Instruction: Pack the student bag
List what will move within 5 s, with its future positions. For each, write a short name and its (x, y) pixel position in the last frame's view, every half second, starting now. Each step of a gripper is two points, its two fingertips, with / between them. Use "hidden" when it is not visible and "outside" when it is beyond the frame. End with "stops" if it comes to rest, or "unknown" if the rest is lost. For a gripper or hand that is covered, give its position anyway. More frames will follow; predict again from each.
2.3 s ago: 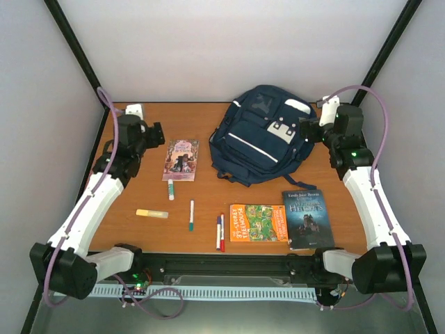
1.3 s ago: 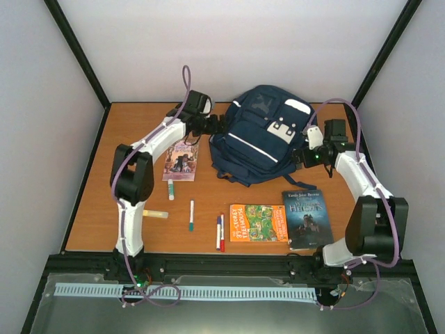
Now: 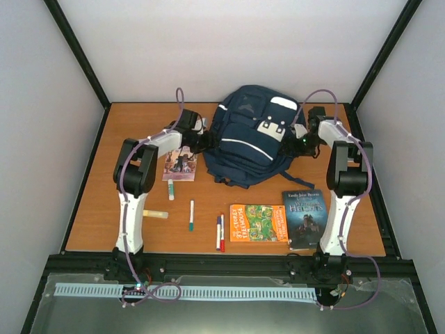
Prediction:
navy blue backpack: (254, 136) (244, 140) stops
dark blue Wuthering Heights book: (308, 219) (308, 219) (308, 219) (308, 219) (308, 219) (308, 219) (316, 221) (323, 223) stops
robot's left gripper: (211, 149)/(222, 145) (205, 160)/(217, 156) (194, 151)/(213, 146) (210, 156)/(226, 155) (224, 188)/(240, 192) (228, 214)/(244, 223) (242, 238)/(255, 250) (246, 241)/(260, 254) (242, 250)/(256, 262) (237, 240)/(255, 252) (238, 221)/(257, 231)
robot's right gripper: (277, 154)/(294, 155) (271, 151)/(289, 151) (286, 145)/(305, 144) (288, 185)/(299, 177) (285, 198)/(289, 193) (277, 203)/(279, 199) (284, 204)/(287, 201) (296, 204)/(301, 199) (272, 206)/(277, 195) (267, 216)/(271, 207) (273, 220)/(277, 211)

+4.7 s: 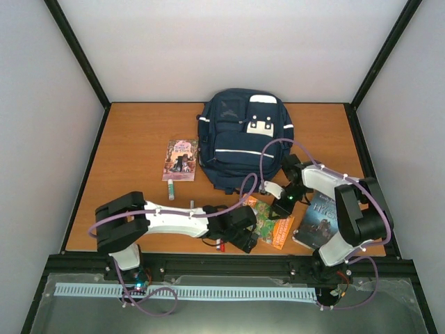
orange Treehouse book: (265, 222) (268, 219) (264, 216) (264, 216) (264, 216) (265, 216) (265, 216) (266, 216) (266, 215) (270, 214) (271, 211)
robot's left gripper: (237, 231)/(255, 243) (241, 212)/(261, 220) (244, 198)/(266, 205) (236, 206)/(258, 209) (233, 213)/(252, 215) (232, 215)/(253, 215) (242, 213)/(261, 211) (247, 213)/(265, 211) (249, 211)/(264, 209) (258, 210)/(268, 207) (261, 211)/(266, 209)
robot's right gripper: (270, 219)/(274, 210) (277, 223)/(281, 213) (285, 221)/(290, 210) (280, 196)/(287, 189) (279, 200)/(284, 195) (279, 202)/(282, 200) (280, 203)/(282, 201) (280, 204)/(282, 203) (280, 204)/(282, 203) (284, 203)/(286, 202) (285, 201)/(287, 200)

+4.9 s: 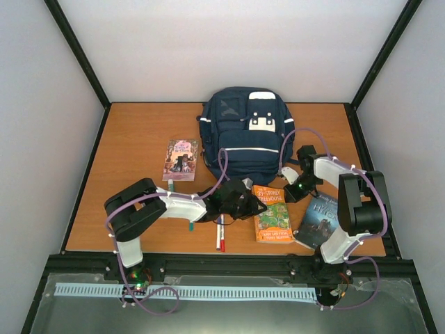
orange Treehouse book: (273, 214) (259, 192) (253, 173) (257, 173) (260, 178) (262, 178) (264, 171) (263, 169) (261, 156) (261, 150) (264, 148)
robot's left gripper: (261, 211)/(267, 209) (251, 197)/(255, 196) (242, 164)/(246, 164) (246, 166)/(248, 168) (249, 171)/(250, 173) (251, 172)/(254, 178) (246, 184)/(247, 188) (246, 186)/(247, 188) (247, 175)/(248, 176) (249, 170)/(250, 171) (250, 168)/(251, 169)
robot's right gripper: (285, 202)/(287, 200) (292, 179)/(312, 168) (284, 156)/(302, 143) (276, 156)/(282, 143) (275, 161)/(275, 153) (276, 157)/(276, 155) (279, 149)/(278, 147) (279, 149)/(279, 147) (274, 161)/(274, 156) (271, 160)/(271, 157) (272, 159)/(271, 158)

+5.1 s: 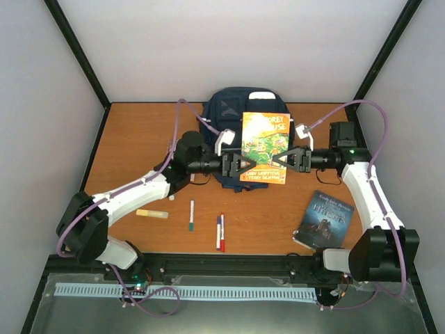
orange Treehouse book: (265, 148) (299, 145) (319, 158) (327, 159) (326, 159) (325, 160) (323, 160) (318, 158) (303, 160) (284, 172) (266, 168)
robot's left gripper: (248, 161)/(255, 164) (232, 151)/(244, 157) (252, 164)/(259, 175) (264, 162)/(269, 176) (262, 163)/(266, 177) (261, 161)/(264, 169) (261, 163)/(263, 167) (263, 155)/(264, 157) (266, 130)/(267, 132) stops
robot's right gripper: (274, 158)/(274, 157) (301, 156)/(304, 155) (318, 167)/(322, 167) (326, 168)/(331, 168) (324, 168)/(329, 168) (323, 168)/(327, 168) (323, 168)/(327, 168) (320, 164)/(324, 165) (308, 167)/(310, 169) (287, 185)/(289, 187) (271, 174)/(273, 176)

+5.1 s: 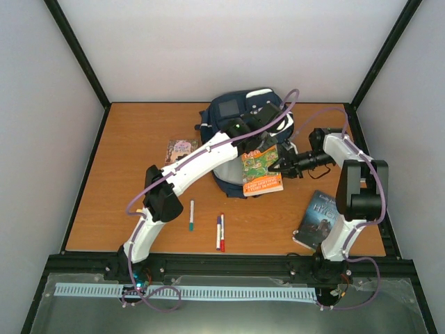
navy blue backpack: (246, 141) (246, 141) (244, 141) (241, 142) (239, 145) (240, 150) (241, 153) stops
orange Treehouse book: (261, 167) (258, 160) (256, 152) (251, 153) (246, 157) (244, 163) (244, 166) (244, 167) (244, 167) (244, 165) (244, 158)
robot's left gripper: (264, 128)/(265, 130) (266, 129)/(267, 131) (266, 130)/(267, 132) (262, 136)/(263, 138) (261, 144)/(262, 146) (259, 145)/(260, 147) (256, 148)/(257, 149) (254, 145)/(255, 146) stops
robot's right gripper: (268, 170)/(270, 172) (263, 165)/(264, 167) (260, 157)/(262, 159) (256, 159)/(258, 161) (250, 164)/(251, 166) (255, 168)/(261, 171) (266, 184)/(270, 181) (258, 191)/(260, 184) (250, 199)/(250, 188) (250, 196)/(248, 184) (248, 177)/(249, 168)

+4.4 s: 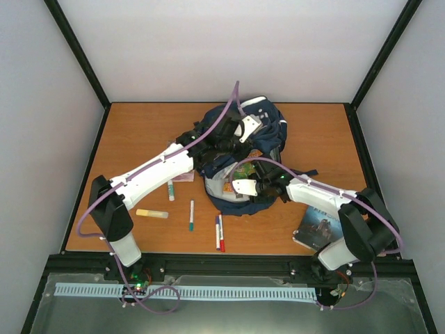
orange Treehouse book: (244, 166) (244, 159) (244, 152) (243, 148) hidden hidden hidden hidden hidden hidden hidden
dark blue Wuthering Heights book: (323, 223) (323, 223) (323, 223) (323, 223) (323, 223) (323, 223) (323, 223) (323, 223) (323, 222) (323, 222) (317, 212)
robot's left gripper: (250, 141)/(252, 143) (251, 143)/(252, 145) (251, 144)/(252, 145) (251, 146)/(253, 147) (258, 161)/(260, 163) (245, 170)/(262, 183) (249, 163)/(269, 177) (270, 161)/(294, 179) (274, 185)/(294, 200) (278, 201)/(296, 215) (273, 208)/(292, 220)
robot's right gripper: (250, 197)/(248, 184) (249, 181)/(249, 171) (248, 176)/(250, 164) (253, 196)/(256, 178) (266, 212)/(271, 190) (273, 197)/(285, 175) (312, 174)/(337, 164) (340, 209)/(364, 204) (336, 228)/(354, 224) (332, 237)/(349, 233) (326, 225)/(338, 222)

